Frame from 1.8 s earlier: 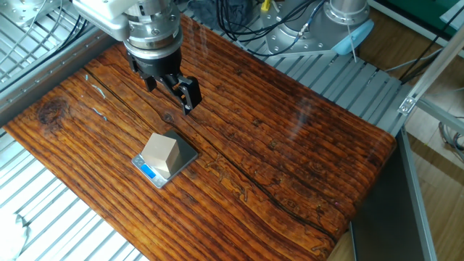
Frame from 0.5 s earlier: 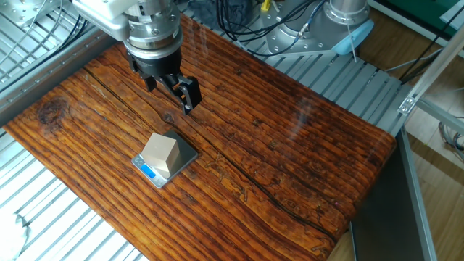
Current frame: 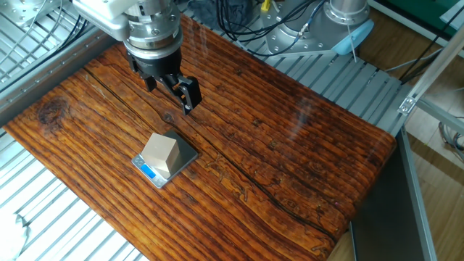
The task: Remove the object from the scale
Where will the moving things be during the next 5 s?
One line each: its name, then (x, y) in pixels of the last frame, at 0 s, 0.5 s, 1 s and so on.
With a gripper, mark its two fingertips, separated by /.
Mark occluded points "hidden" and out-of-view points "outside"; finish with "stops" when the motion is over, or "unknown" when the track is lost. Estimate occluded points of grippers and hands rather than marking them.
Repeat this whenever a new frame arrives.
gripper: (185, 107)/(154, 87) (185, 107)/(154, 87) (176, 98)/(175, 98) (180, 88)/(180, 88) (171, 100)/(170, 99) (166, 123)/(148, 117) (172, 131)/(141, 123) (180, 129)/(142, 119) (185, 127)/(146, 118) (183, 127)/(151, 117) (182, 132)/(155, 122)

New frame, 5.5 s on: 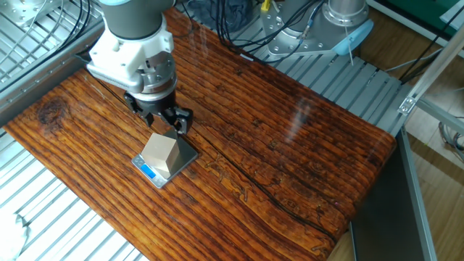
gripper: (178, 134)/(153, 123) (176, 137)/(150, 128) (161, 138)/(138, 129) (166, 139)/(142, 130) (170, 142)/(145, 133) (172, 150)/(147, 139) (168, 157)/(144, 144) (167, 162)/(145, 150) (174, 158)/(151, 147) (175, 155)/(152, 144) (175, 155)/(148, 142)

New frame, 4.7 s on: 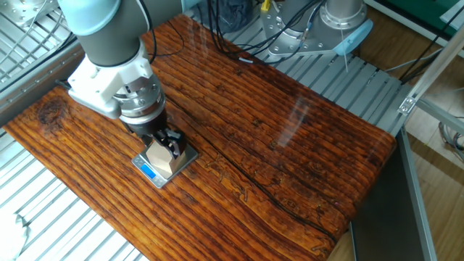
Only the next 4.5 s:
wooden cube: (165, 154) (165, 154) (165, 154) (165, 154) (165, 153) (170, 155) (179, 166) (183, 174) (187, 182) (190, 188)
gripper: (176, 155)/(151, 143) (175, 155)/(147, 141) (176, 157)/(148, 144) (177, 160)/(151, 148) (167, 154)/(167, 154) (172, 153)/(172, 153) (182, 166)/(182, 166) (195, 181)/(185, 173) (201, 190)/(176, 172) (189, 180)/(181, 175)

